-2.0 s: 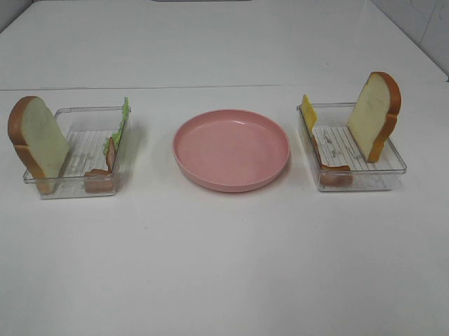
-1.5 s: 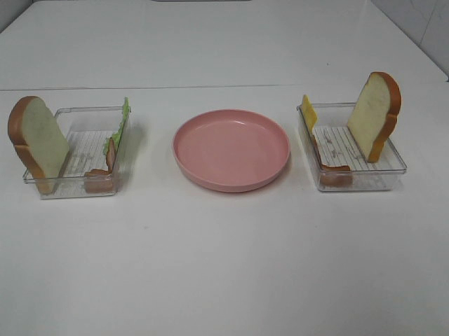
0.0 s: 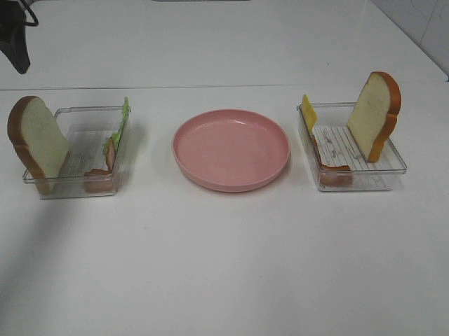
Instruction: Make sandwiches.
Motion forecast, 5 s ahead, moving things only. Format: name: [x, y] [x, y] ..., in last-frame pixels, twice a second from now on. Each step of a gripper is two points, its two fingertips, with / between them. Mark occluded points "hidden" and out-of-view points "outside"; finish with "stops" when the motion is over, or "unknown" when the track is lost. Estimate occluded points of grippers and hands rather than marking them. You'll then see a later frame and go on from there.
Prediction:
bread slice: [39, 144] [39, 144] [40, 144] [41, 144] [36, 132] [36, 85] [119, 91] [202, 98] [244, 123] [249, 136] [242, 137]
left gripper: [0, 76]/[23, 73] [0, 126]/[58, 125] [14, 135]/[50, 135] [25, 142]/[44, 144] [21, 130]/[39, 131] [18, 84]/[37, 84] [104, 92]/[121, 89] [190, 99]/[204, 94] [233, 124]/[247, 118] [236, 136]/[249, 130] [212, 130]/[259, 120]

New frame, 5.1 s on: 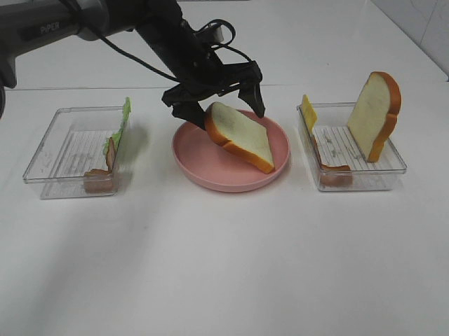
bread slice: [240, 137] [231, 147] stops
green lettuce leaf: [119, 129] [119, 129] [119, 129] [119, 129] [119, 129] [119, 129] [117, 129] [117, 129] [119, 112] [140, 104] [189, 114]
left gripper: [206, 129]/[262, 117] [173, 76]/[232, 70] [94, 67]/[155, 63] [92, 97]/[151, 96] [92, 120]/[149, 122] [88, 120]/[145, 125] [103, 122]/[128, 124] [111, 123]/[126, 124] [115, 107]/[124, 107] [136, 99]/[141, 99] [184, 110]/[189, 109]

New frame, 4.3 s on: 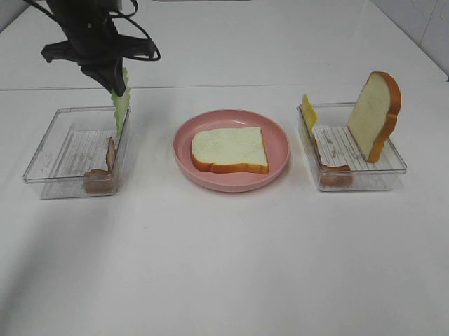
green lettuce leaf: [121, 100] [170, 110] [219, 120] [268, 129] [255, 136] [242, 142] [234, 145] stops
left gripper: [117, 95]/[122, 95] [165, 106]/[170, 105] [213, 116]/[217, 115] [261, 127]/[265, 125] [241, 132]/[246, 130] [221, 137]/[228, 136] [184, 129]/[237, 134] [134, 120]/[194, 125] [83, 112]/[151, 116] [63, 127]/[132, 134] [62, 146]/[127, 158]

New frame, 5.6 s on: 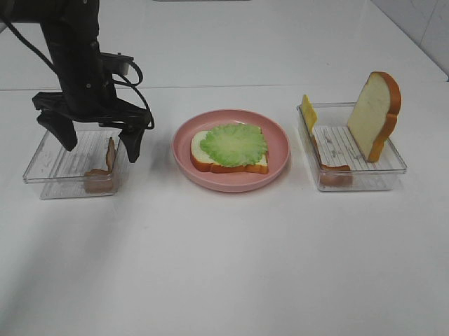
bacon strip: [105, 170] [105, 170] [105, 170] [104, 170] [102, 156] [131, 105] [191, 88] [247, 112] [263, 123] [241, 135] [231, 141]
left gripper: [70, 150]/[133, 162] [85, 155]/[120, 162] [93, 158]/[120, 162] [105, 160]/[113, 161] [103, 146]/[108, 146] [125, 92]/[130, 91] [186, 75]/[191, 72] [244, 100]/[249, 97] [257, 113]/[261, 110] [223, 125]/[228, 123] [205, 127]/[219, 127]

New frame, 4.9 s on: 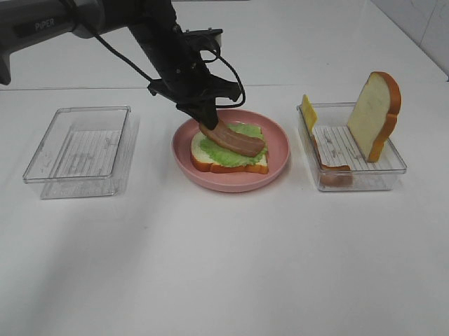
left gripper: [210, 129]/[215, 128] [185, 116]/[234, 123] [102, 62]/[159, 75] outside outside outside outside outside outside outside outside

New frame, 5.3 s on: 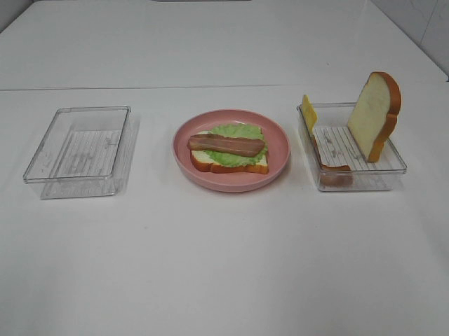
bacon strip: [328, 169] [328, 169] [328, 169] [328, 169] [328, 169] [330, 169] [331, 169] [328, 135] [276, 88] [227, 96] [210, 120]
right gripper: outside [383, 108]/[433, 109] [304, 143]/[367, 144] [292, 150]/[347, 152] [302, 157]/[337, 158] [310, 157]/[332, 158] [318, 158]/[328, 159] [324, 124]/[328, 125] [282, 73]/[286, 76] [231, 78]/[234, 83] [208, 102]/[211, 106]

